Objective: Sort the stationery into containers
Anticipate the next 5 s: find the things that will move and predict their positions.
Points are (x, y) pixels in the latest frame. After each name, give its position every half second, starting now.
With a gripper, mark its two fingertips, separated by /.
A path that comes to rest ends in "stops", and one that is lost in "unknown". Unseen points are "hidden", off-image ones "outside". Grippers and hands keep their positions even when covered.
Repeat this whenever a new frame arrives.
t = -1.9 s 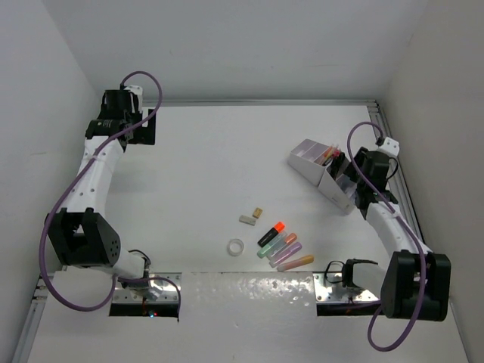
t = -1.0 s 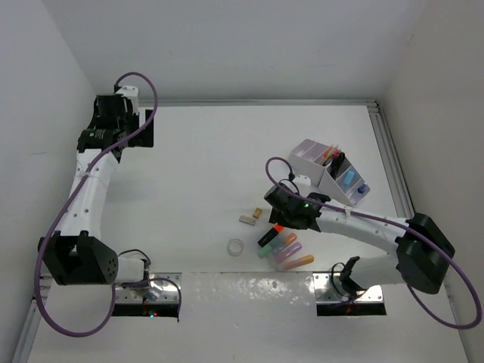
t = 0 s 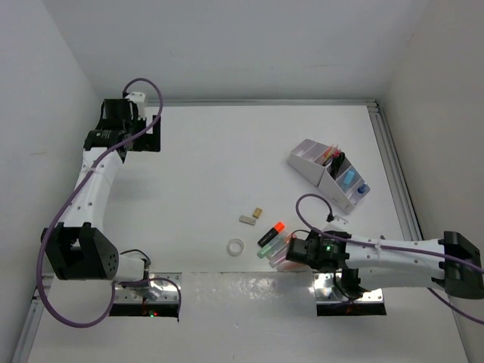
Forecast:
yellow-orange highlighter: (296, 263) (296, 263) (294, 259) hidden hidden hidden hidden hidden (343, 180) stops
robot's left gripper: (127, 141)/(157, 144) (130, 141)/(159, 143) (130, 140)/(159, 142) (127, 138)/(157, 140) (117, 136)/(148, 137) (116, 135)/(147, 135) (115, 135)/(145, 136) (115, 135)/(145, 136) (117, 134)/(147, 134) (112, 135)/(143, 135) (114, 138)/(144, 137)
robot's right gripper: (303, 254)/(315, 260) (299, 256)/(310, 262) (299, 250)/(302, 252) (300, 215)/(305, 218) (356, 162)/(361, 166) (359, 159)/(363, 162) (355, 167)/(359, 169) (346, 161)/(360, 168) (321, 169)/(334, 175) (288, 214)/(292, 216) (274, 221)/(282, 224)

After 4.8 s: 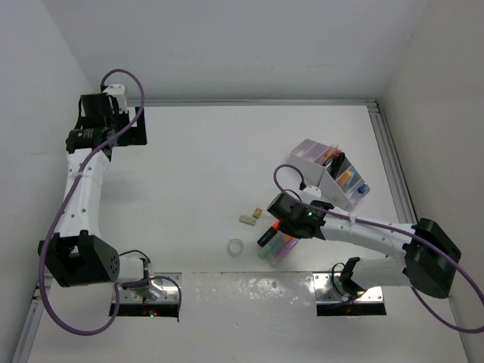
black highlighter with orange cap: (270, 233) (270, 233) (270, 233) (269, 231) (281, 205) (306, 161) hidden hidden hidden hidden (343, 181)
robot's left gripper: (112, 136)/(143, 136) (113, 137)/(145, 137) (113, 137)/(145, 137) (112, 137)/(143, 137) (110, 137)/(142, 137) (106, 136)/(137, 135) (104, 132)/(135, 130) stops
robot's right gripper: (283, 225)/(290, 228) (269, 224)/(279, 228) (268, 226)/(278, 229) (268, 221)/(276, 223) (275, 209)/(280, 211) (344, 145)/(349, 148) (366, 164)/(371, 167) (355, 167)/(360, 170) (344, 166)/(357, 174) (314, 168)/(321, 171) (283, 233)/(290, 235)

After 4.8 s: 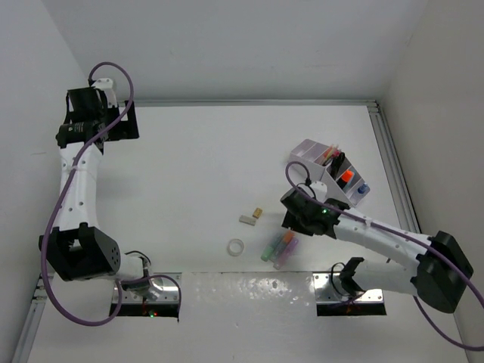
robot's right gripper: (286, 222)/(298, 226) (279, 241)/(289, 245) (287, 245)/(296, 249) (286, 245)/(292, 248) (292, 245)/(301, 250) (303, 243)/(306, 244) (345, 166)/(349, 168) (363, 164)/(367, 166) (357, 169)/(360, 171) (355, 173)/(358, 176) (340, 170)/(354, 177)

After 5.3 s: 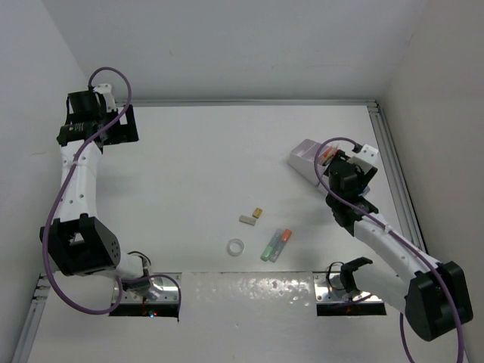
clear highlighter with orange cap: (281, 246) (281, 246) (281, 246) (281, 247) (285, 249) (294, 245) hidden hidden hidden hidden hidden
robot's right gripper: (339, 162)/(359, 171) (315, 173)/(324, 175) (283, 226)/(297, 230) (277, 234)/(287, 237) (289, 239)/(298, 242) (295, 238)/(297, 239) (343, 163)/(347, 165) (377, 153)/(381, 155) (364, 158)/(368, 159) (358, 155)/(363, 156) (356, 154)/(360, 154)

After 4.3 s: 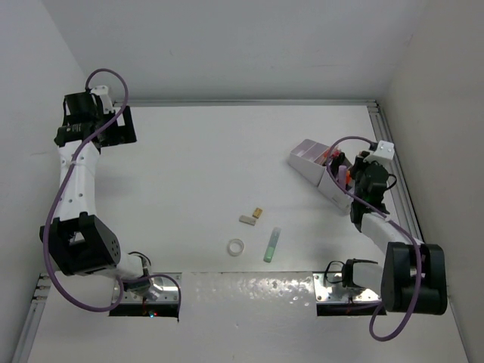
purple highlighter: (342, 178) (341, 178) (340, 179) (340, 179) (340, 180) hidden hidden hidden hidden hidden (347, 187)
robot's right gripper: (360, 156)/(364, 157) (357, 153)/(361, 153) (351, 163)/(355, 163) (353, 156)/(369, 158) (361, 151)/(373, 153) (338, 172)/(353, 174) (337, 174)/(347, 175) (348, 175)/(353, 177) (346, 182)/(351, 184) (353, 161)/(362, 164) (357, 164)/(371, 171)

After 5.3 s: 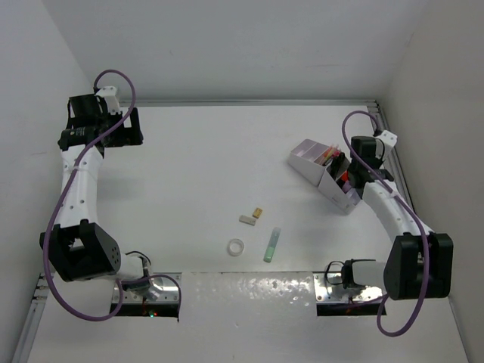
green highlighter: (272, 244) (272, 244) (272, 244) (272, 244) (272, 244) (272, 244) (272, 244) (272, 244) (283, 221) (313, 191) (349, 169)
robot's right gripper: (361, 168)/(366, 170) (360, 170)/(364, 172) (358, 169)/(361, 171) (346, 173)/(362, 179) (316, 177)/(330, 179) (284, 228)/(292, 214) (272, 217)/(288, 217) (272, 233)/(283, 235) (278, 230)/(283, 231) (330, 162)/(336, 164) (357, 152)/(363, 153)

